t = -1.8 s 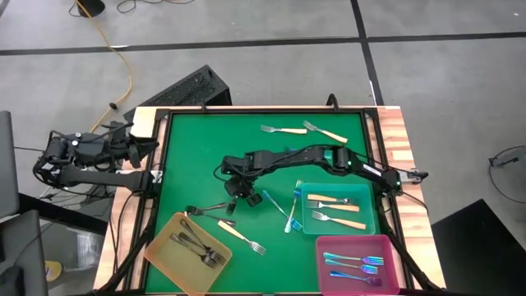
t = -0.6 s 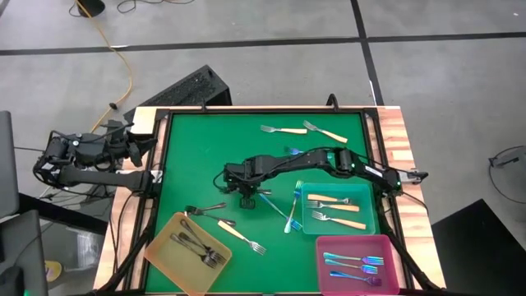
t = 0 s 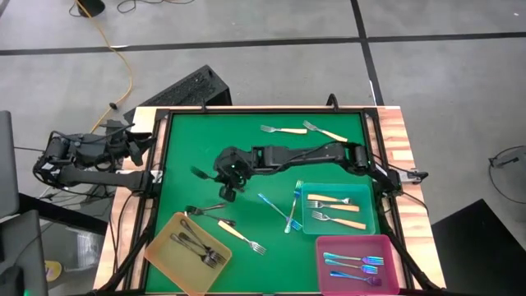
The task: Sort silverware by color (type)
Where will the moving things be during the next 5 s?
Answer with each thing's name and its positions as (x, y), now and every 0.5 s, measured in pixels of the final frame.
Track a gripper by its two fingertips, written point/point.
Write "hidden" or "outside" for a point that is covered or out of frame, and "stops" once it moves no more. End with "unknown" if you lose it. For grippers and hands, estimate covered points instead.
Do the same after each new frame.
dark metal fork: (214, 178) (195, 211) (194, 223) (193, 234) (193, 236) (194, 236) (195, 236) stops
robot's right gripper: (216, 181)/(216, 181) (191, 209)/(191, 208) (179, 228)/(179, 227) (188, 239)/(188, 238) (197, 239)/(197, 239) (199, 235)/(199, 234) (194, 242)/(194, 242) (196, 238)/(196, 238) (201, 239)/(201, 239) (202, 239)/(202, 238) (201, 237)/(202, 235)

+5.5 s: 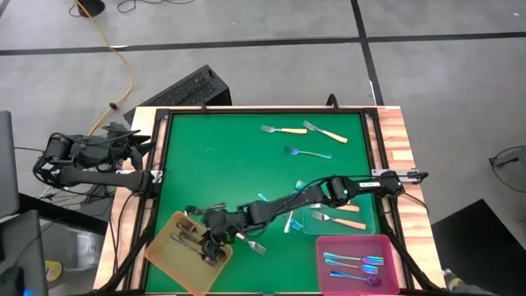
wooden-handled fork: (242, 237) (242, 237) (242, 237) (242, 237) (242, 237) (240, 238) (239, 237) (236, 230) (238, 210) (259, 177) (283, 161)
robot's right gripper: (198, 242)/(201, 236) (205, 214)/(207, 207) (257, 182)/(260, 176) (276, 199)/(278, 192) (245, 223)/(248, 216) (241, 243)/(244, 237) (247, 241)/(249, 239) (245, 241)/(245, 240) (237, 220)/(237, 220) (264, 184)/(264, 184) (290, 168)/(290, 168)

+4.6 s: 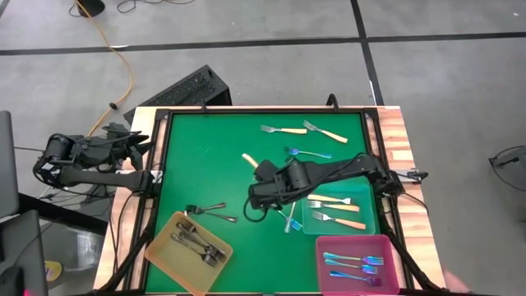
wooden-handled fork: (263, 172) (288, 159) (316, 149) (332, 134) (350, 123) (359, 130) (346, 149) (335, 175) (334, 188) (335, 199) (335, 207)
robot's right gripper: (271, 179)/(271, 179) (296, 166)/(296, 166) (320, 156)/(320, 156) (334, 142)/(335, 142) (352, 130)/(352, 130) (363, 130)/(363, 130) (348, 149)/(348, 149) (339, 178)/(339, 178) (335, 195)/(335, 195) (338, 205)/(338, 205) (342, 212)/(342, 212)

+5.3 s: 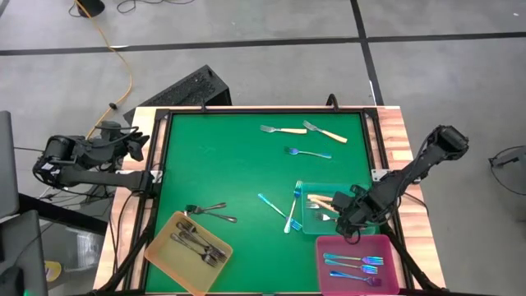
robot's right gripper: (340, 214)/(340, 214) (338, 212)/(339, 211) (338, 214)/(339, 211) (333, 220)/(336, 211) (322, 205)/(324, 197) (311, 168)/(314, 160) (303, 153)/(306, 144) (299, 156)/(302, 148) (301, 155)/(303, 150) stops

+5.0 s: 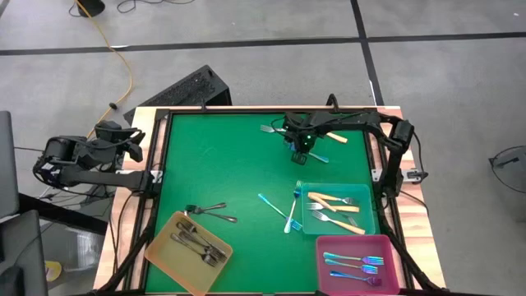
iridescent fork: (306, 153) (303, 153) (300, 153) (298, 153) (299, 168) (309, 183) (324, 205) (344, 234) (356, 251) stops
robot's right gripper: (301, 151)/(301, 151) (291, 140)/(291, 140) (289, 139)/(289, 139) (289, 152)/(289, 151) (289, 169)/(289, 169) (298, 178)/(298, 178) (318, 204)/(318, 203) (342, 233)/(342, 231) (358, 249)/(358, 248) (354, 253)/(355, 252) (350, 251)/(350, 249)

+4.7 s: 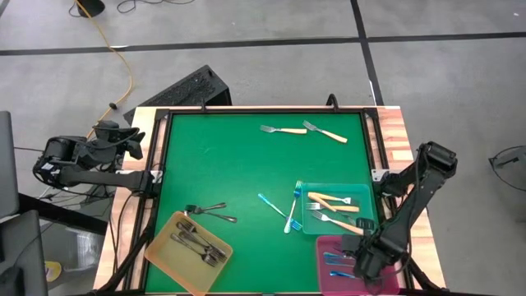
robot's right gripper: (356, 251)/(356, 250) (346, 246)/(346, 245) (347, 248)/(347, 247) (346, 252)/(345, 248) (347, 255)/(347, 250) (348, 260)/(348, 255) (346, 265)/(345, 260) (345, 268)/(344, 263) (341, 270)/(340, 265) (339, 256)/(338, 251) (328, 241)/(327, 236)

